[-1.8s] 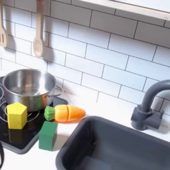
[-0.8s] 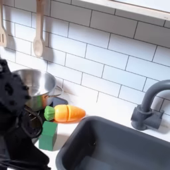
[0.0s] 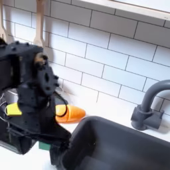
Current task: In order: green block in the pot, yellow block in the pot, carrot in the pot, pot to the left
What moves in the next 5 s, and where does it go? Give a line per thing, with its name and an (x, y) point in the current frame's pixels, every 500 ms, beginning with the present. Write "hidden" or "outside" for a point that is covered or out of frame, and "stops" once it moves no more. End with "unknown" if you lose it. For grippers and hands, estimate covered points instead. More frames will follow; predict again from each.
green block: (48, 136) (48, 136) (48, 136) (48, 136) (45, 137) (32, 112) (19, 87) (18, 79) (16, 75) (11, 75) (9, 77)
gripper: (47, 155) (56, 136) (57, 133) (58, 141) (55, 139) (45, 121) (32, 89) (32, 79) (29, 75) (24, 75) (20, 76)

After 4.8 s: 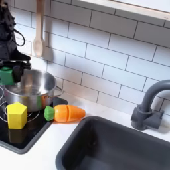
green block: (7, 76) (15, 81) (32, 94) stops
yellow pentagonal block: (17, 116) (17, 116) (17, 116) (17, 116) (17, 116) (17, 116) (17, 116) (16, 116) (13, 116) (10, 105) (6, 86)
gripper: (21, 76) (21, 77) (21, 74) (24, 69) (16, 97) (22, 107) (22, 115) (23, 118) (18, 120) (21, 108) (16, 86)

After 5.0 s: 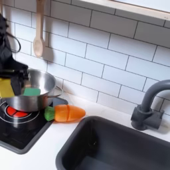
yellow pentagonal block: (6, 86) (16, 74) (27, 78) (28, 89) stops
gripper: (16, 86) (25, 74) (35, 82) (36, 88) (37, 82) (44, 81) (55, 92) (54, 100) (54, 102) (56, 110) (58, 111)

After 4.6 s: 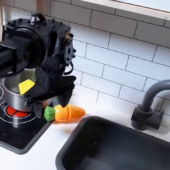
toy carrot: (65, 113) (65, 113) (65, 113) (65, 113) (65, 113) (65, 113) (65, 114) (65, 114) (65, 113) (66, 107) (64, 98)
gripper: (58, 109) (60, 110) (66, 106) (70, 103) (73, 105) (74, 107) (72, 113) (66, 115) (64, 114) (64, 110) (68, 103)

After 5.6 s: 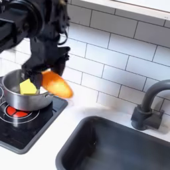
yellow pentagonal block: (29, 89) (29, 89) (29, 89) (29, 89) (30, 90) (32, 91) stops
toy carrot: (54, 82) (33, 75) (21, 70) (19, 70) (20, 74) (22, 82) stops
gripper: (53, 80) (35, 70) (22, 65) (23, 67) (24, 74) (26, 73) (26, 67) (18, 73) (13, 85) (13, 94) (12, 91)

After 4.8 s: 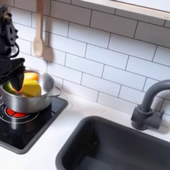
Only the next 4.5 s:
green block: hidden hidden hidden hidden hidden (33, 96) (36, 90) (32, 90) (18, 88) (7, 84)
yellow pentagonal block: (32, 91) (32, 91) (32, 91) (32, 91) (28, 95) (27, 94) (25, 92) (20, 93) (7, 92) (2, 89)
toy carrot: (21, 83) (21, 83) (21, 83) (21, 83) (20, 85) (24, 83) (28, 78) (25, 79) (11, 77) (2, 71)
steel pot: (28, 91) (28, 91) (28, 91) (28, 91) (26, 95) (27, 93) (27, 88) (21, 88) (9, 87) (3, 84)
gripper: (13, 92) (12, 92) (13, 96) (14, 101) (15, 103) (16, 92) (11, 85) (5, 89) outside outside

